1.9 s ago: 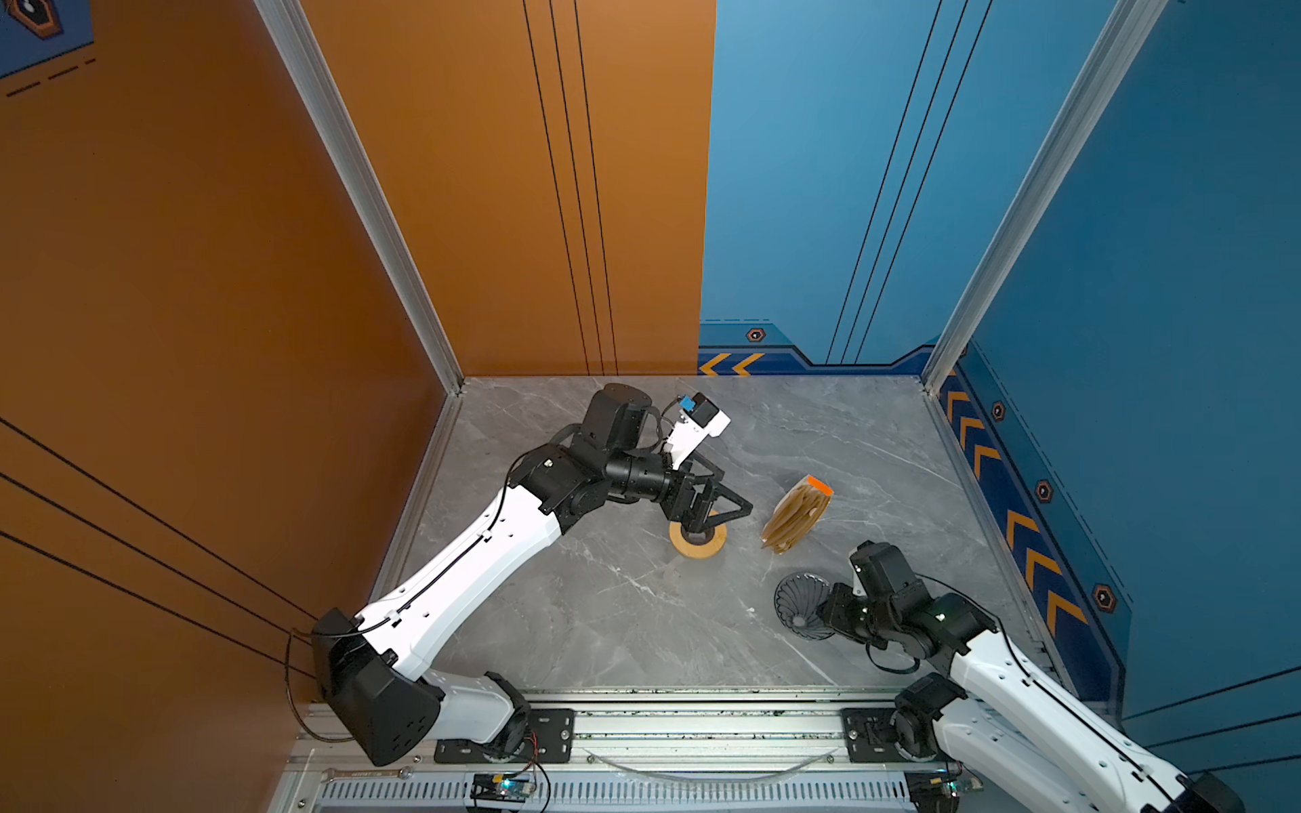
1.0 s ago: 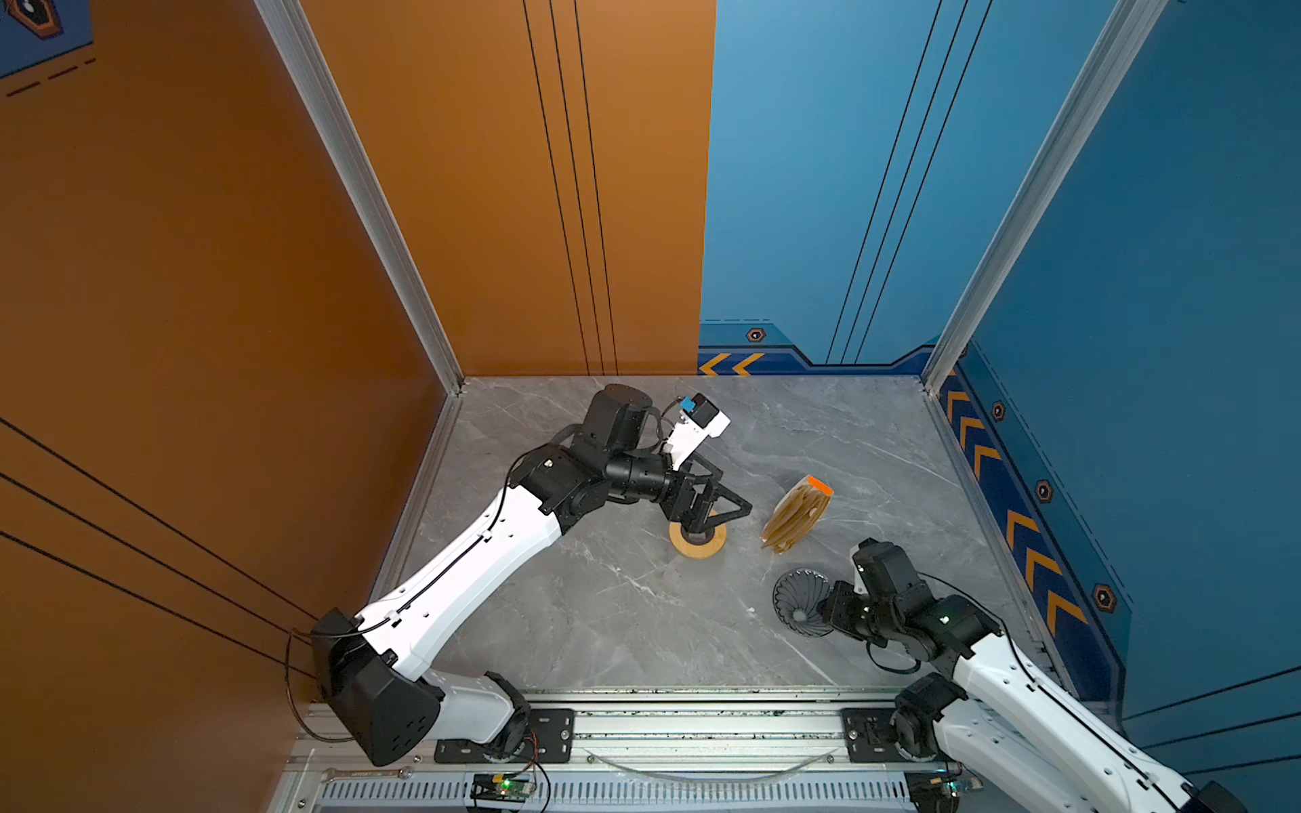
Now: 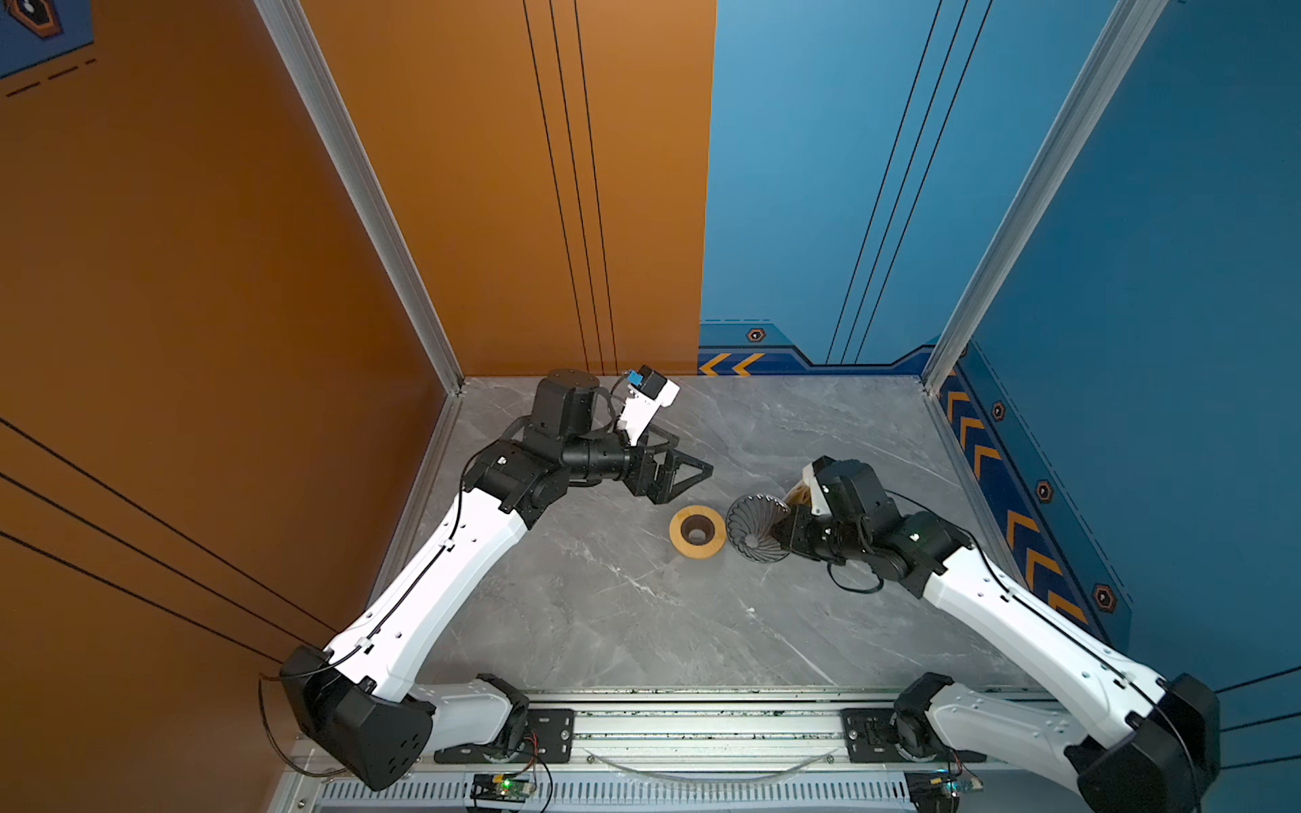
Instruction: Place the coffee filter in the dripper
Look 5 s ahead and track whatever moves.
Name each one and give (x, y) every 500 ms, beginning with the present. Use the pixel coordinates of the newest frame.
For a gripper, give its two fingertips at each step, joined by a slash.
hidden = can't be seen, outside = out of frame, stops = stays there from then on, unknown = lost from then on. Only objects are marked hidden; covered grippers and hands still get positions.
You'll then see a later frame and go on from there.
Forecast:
clear ribbed dripper: (760, 526) (707, 498) (699, 502) (695, 508) stops
robot's right gripper: (773, 532)/(776, 533) (724, 497)/(728, 498) (717, 501)/(721, 502) (714, 506)/(718, 507) (715, 513)/(719, 514) (713, 515)/(717, 516) (711, 516)/(715, 517) (707, 516)/(719, 518) (726, 499)/(747, 502) (787, 513)/(801, 515) (801, 511)/(810, 513)

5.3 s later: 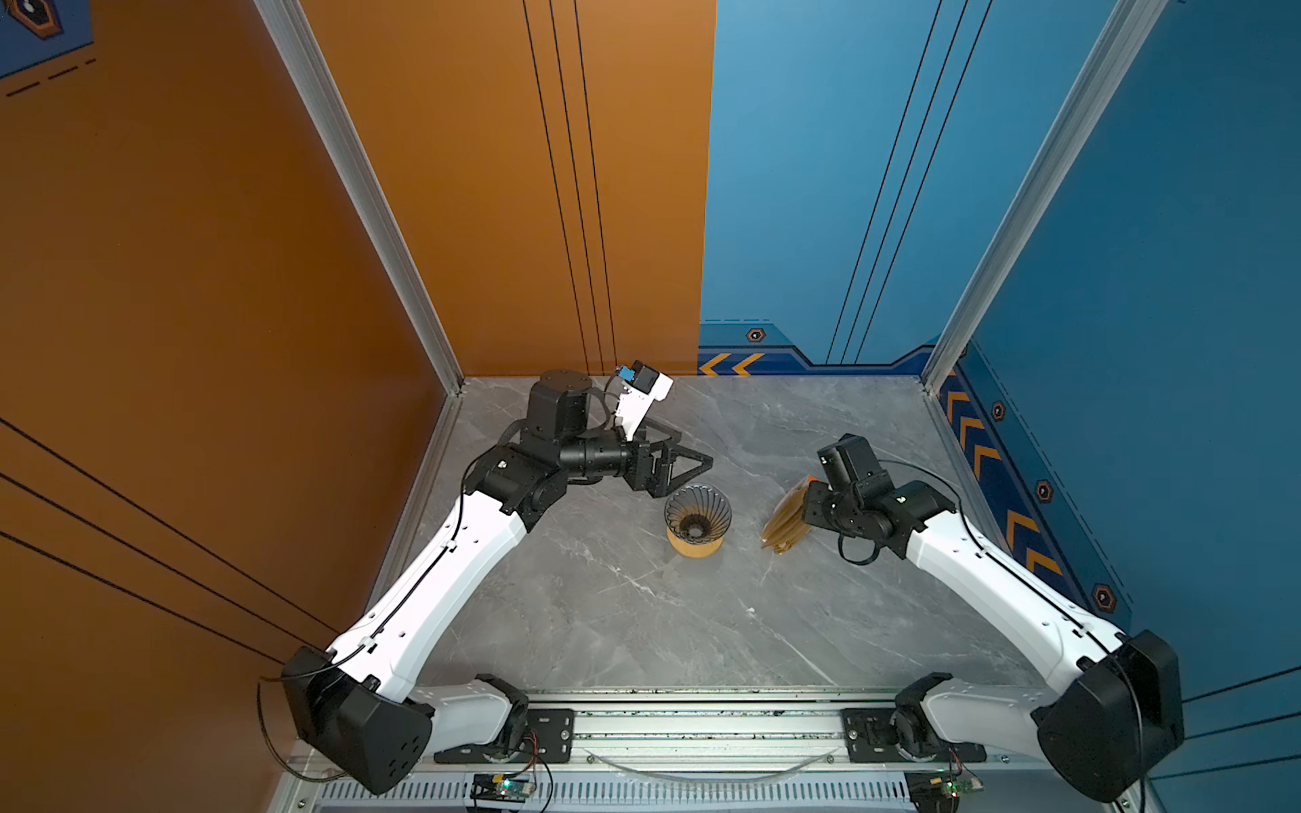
brown paper coffee filter: (793, 516) (793, 516) (793, 516) (793, 516) (793, 516) (790, 516) (788, 515) (786, 513) (785, 505) (757, 506) (719, 513)
robot's left gripper: (682, 438)/(711, 463) (682, 437)/(711, 463) (683, 438)/(712, 464) (685, 439)/(714, 466) (686, 440)/(715, 467) (686, 440)/(715, 467) (687, 441)/(715, 468) (688, 442)/(717, 470) (678, 436)/(707, 462) (651, 419)/(683, 440) (647, 418)/(680, 437)
robot's right gripper: (813, 506)/(819, 507) (809, 492)/(814, 493) (805, 499)/(809, 500) (801, 495)/(806, 496) (798, 499)/(803, 500) (798, 496)/(803, 498) (800, 492)/(801, 492) (810, 487)/(811, 487) (806, 481)/(807, 481) (763, 461)/(764, 461) (716, 479)/(719, 479)

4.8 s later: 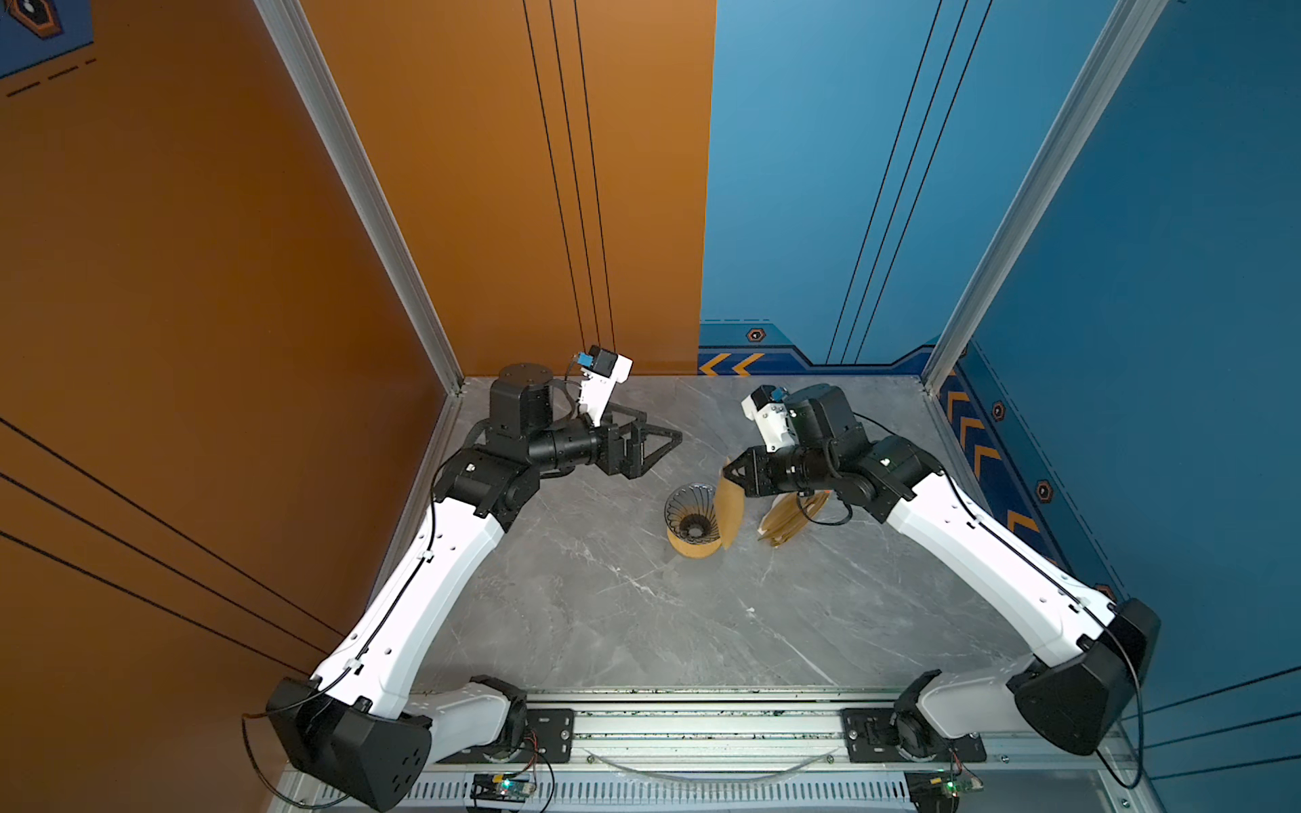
brown paper coffee filter: (730, 510) (706, 512) (695, 508) stops
robot's left gripper: (647, 418)/(680, 437) (647, 417)/(680, 437) (646, 417)/(679, 436) (646, 421)/(680, 437) (634, 420)/(674, 430) (644, 473)/(685, 476) (650, 494)/(693, 496) (651, 486)/(696, 492) (650, 495)/(695, 502) stops
robot's right gripper: (727, 473)/(729, 472) (706, 480)/(709, 480) (701, 481)/(713, 480) (701, 499)/(732, 492) (711, 504)/(761, 495) (705, 493)/(759, 483) (705, 498)/(760, 485) (699, 498)/(754, 484) (701, 501)/(755, 486) (710, 504)/(762, 491) (713, 507)/(765, 493)

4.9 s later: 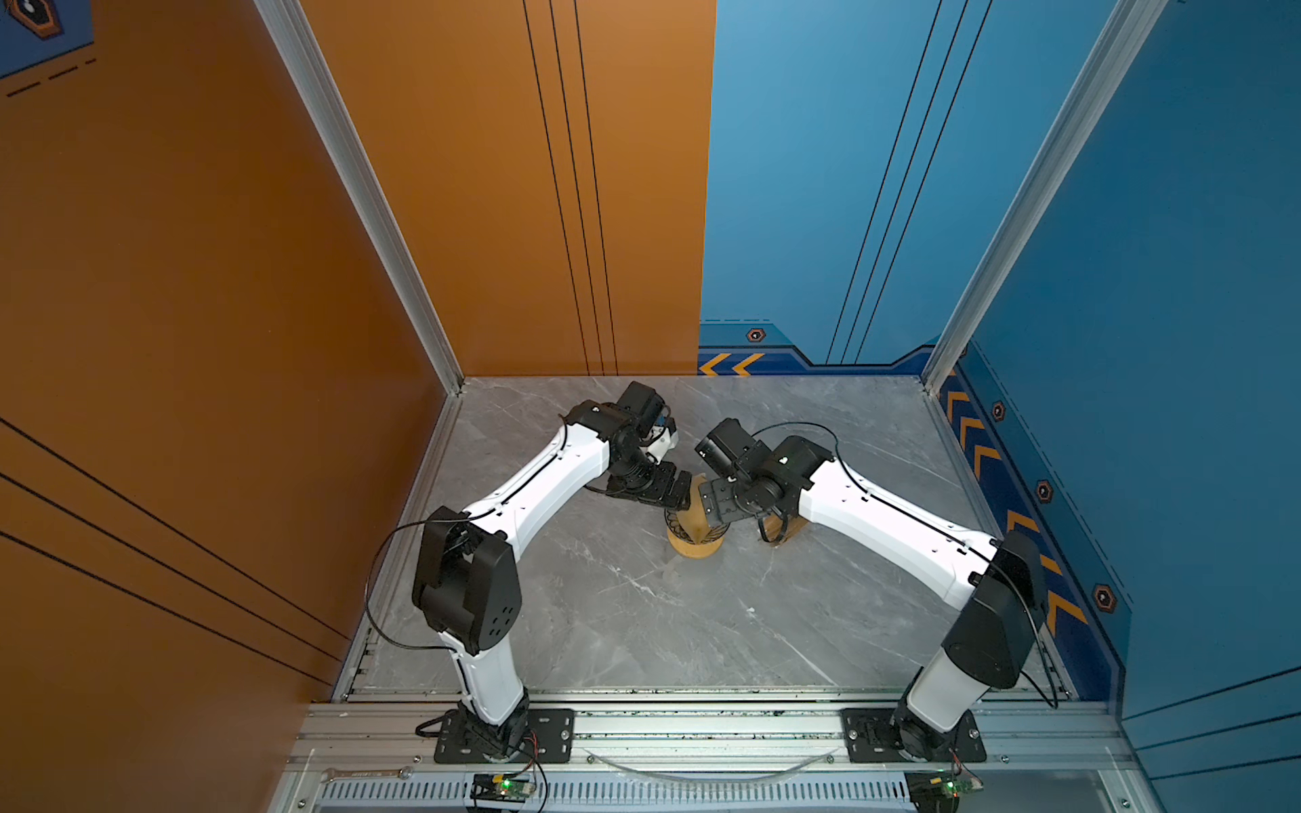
robot's right gripper: (714, 505)/(765, 492) (716, 511)/(766, 497) (716, 519)/(765, 505) (712, 516)/(762, 503) (701, 507)/(750, 498) (701, 512)/(750, 503) stops

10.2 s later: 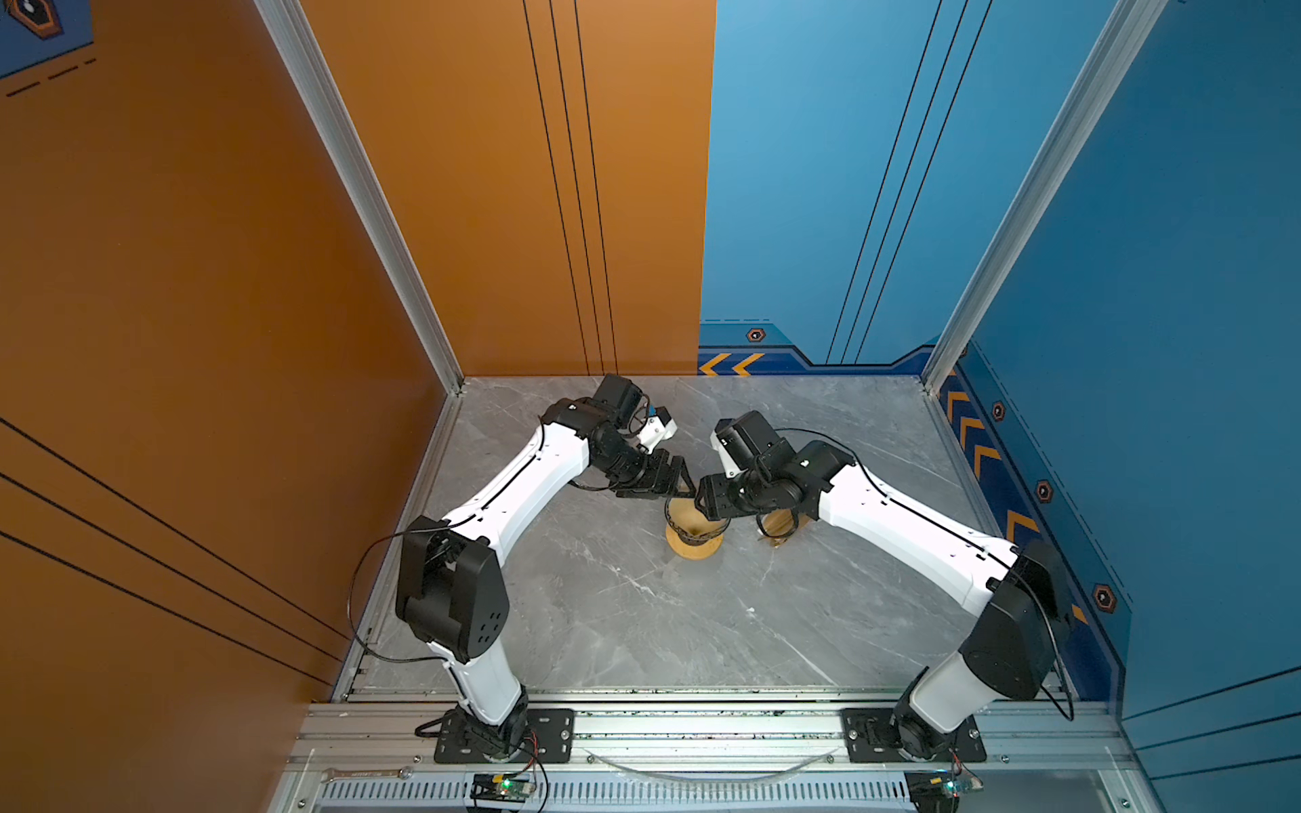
robot's left gripper: (659, 494)/(693, 494) (667, 493)/(696, 491) (668, 495)/(695, 493) (663, 492)/(695, 489) (646, 467)/(685, 469) (565, 462)/(615, 468) (505, 501)/(558, 490) (504, 503)/(556, 499) (508, 496)/(558, 495) stops
robot's right gripper: (698, 503)/(729, 499) (700, 502)/(728, 498) (700, 502)/(725, 498) (700, 499)/(730, 495) (723, 511)/(762, 501) (753, 524)/(802, 507) (793, 513)/(849, 509) (811, 510)/(865, 515) (810, 505)/(864, 511) (832, 486)/(889, 493) (859, 495)/(914, 506)

